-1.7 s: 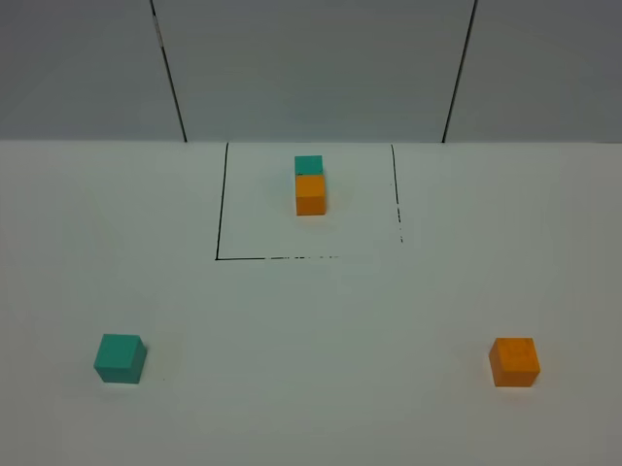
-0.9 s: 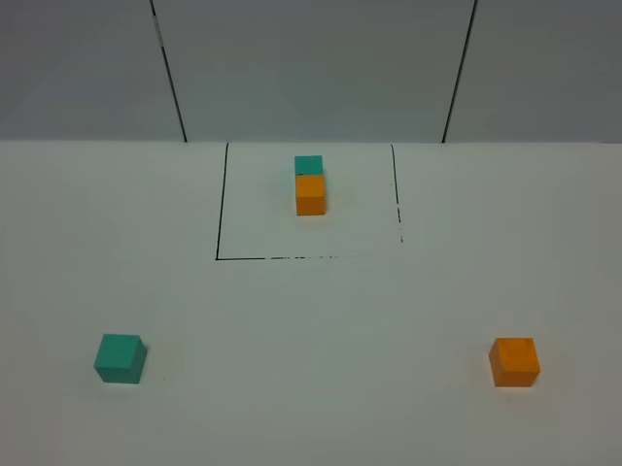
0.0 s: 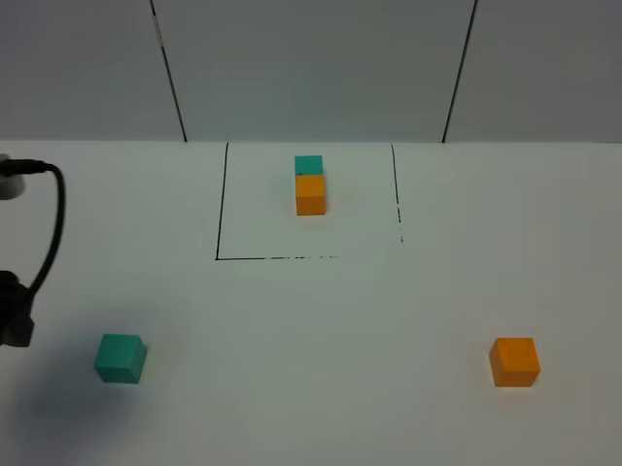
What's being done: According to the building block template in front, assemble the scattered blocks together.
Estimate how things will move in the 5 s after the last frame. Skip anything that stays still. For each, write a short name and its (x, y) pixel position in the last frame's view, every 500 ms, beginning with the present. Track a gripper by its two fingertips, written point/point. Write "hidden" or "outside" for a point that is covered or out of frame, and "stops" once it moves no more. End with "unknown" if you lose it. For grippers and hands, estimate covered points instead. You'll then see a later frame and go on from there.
teal cube: (121, 358) (121, 358) (121, 358) (121, 358) (121, 358) (121, 358) (121, 358) (121, 358) (125, 348) (137, 297) (195, 263)
left gripper: (19, 345)/(0, 340) (77, 346)/(9, 341) (127, 353)/(42, 350) (146, 363)/(65, 360) (156, 373)/(78, 369) (158, 378)/(83, 376) (156, 381)/(85, 379) (148, 375)/(96, 373) (147, 362)/(102, 357) (157, 312)/(119, 297) (207, 282)/(186, 258)

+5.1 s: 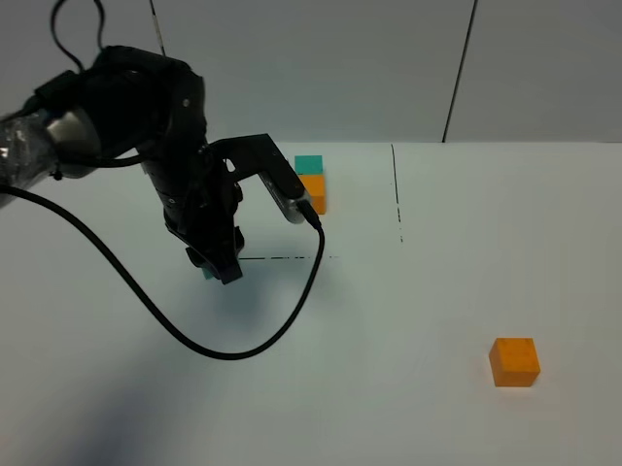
teal cube: (218, 258) (266, 271) (314, 283) (330, 289) stops
left gripper: (225, 279)/(211, 252) (269, 293)/(261, 264) (313, 307)/(311, 275) (326, 314)/(328, 280) (323, 316)/(326, 281) (323, 317)/(326, 282) (324, 320)/(326, 280) (326, 318)/(324, 258) (305, 248)/(312, 206) (220, 193)/(201, 173) (88, 228)/(49, 219)

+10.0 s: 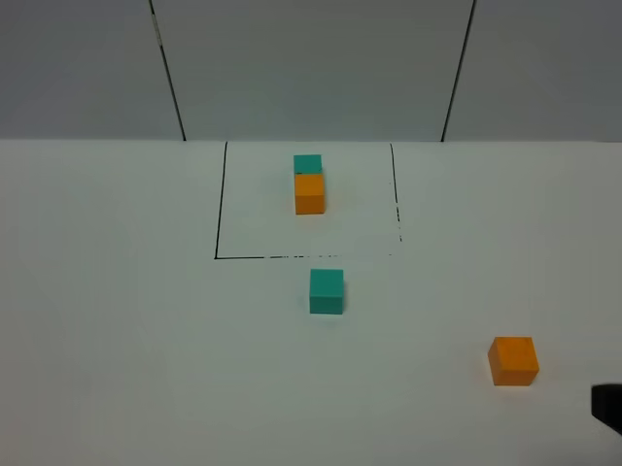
orange cube: (514, 362) (514, 362) (514, 362) (514, 362) (514, 362) (516, 362) (520, 361) (509, 308) (446, 270) (412, 276) (383, 284)
right gripper: (594, 410)/(620, 427) (502, 354)/(594, 361) (482, 365)/(570, 369) (469, 375)/(554, 376) (473, 380)/(557, 379) (481, 379)/(556, 377) (497, 378)/(552, 375) (496, 339)/(526, 314) (456, 306)/(453, 269) (425, 309)/(419, 273) (395, 314)/(389, 279)

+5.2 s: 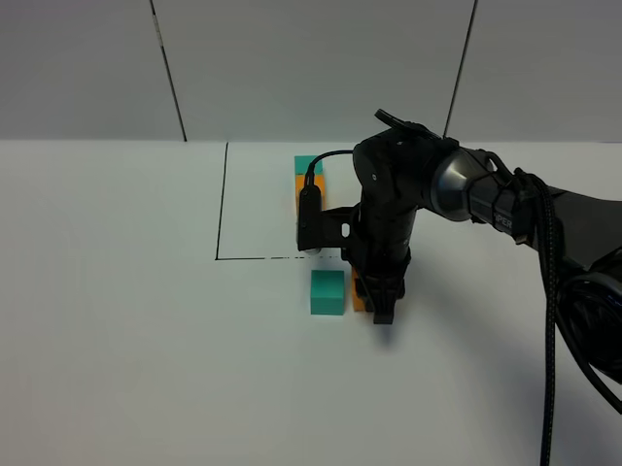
orange cube: (369, 288) (367, 293) (363, 293) stops
right gripper: (381, 317)/(374, 282) (378, 322)/(372, 286) (373, 322)/(368, 286) (372, 323)/(368, 285) (371, 323)/(373, 268) (433, 278)/(446, 244) (495, 234)/(519, 219) outside outside outside outside

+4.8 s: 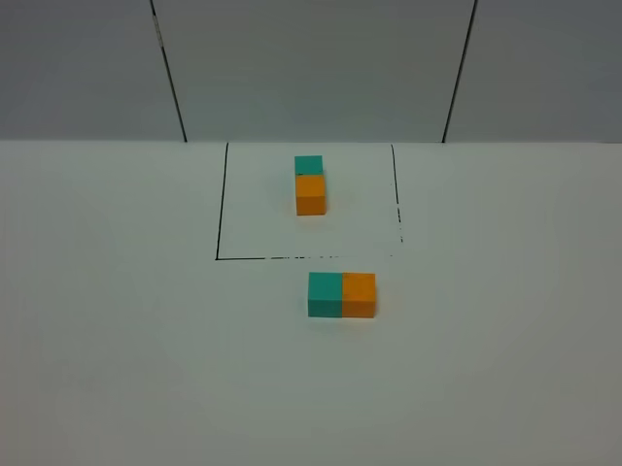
right gripper: outside outside outside outside (523, 343)/(485, 317) (403, 339)/(384, 288) (362, 338)/(354, 278) (363, 338)/(355, 277) (365, 339)/(358, 279) (364, 339)/(358, 286) (361, 339)/(356, 290)

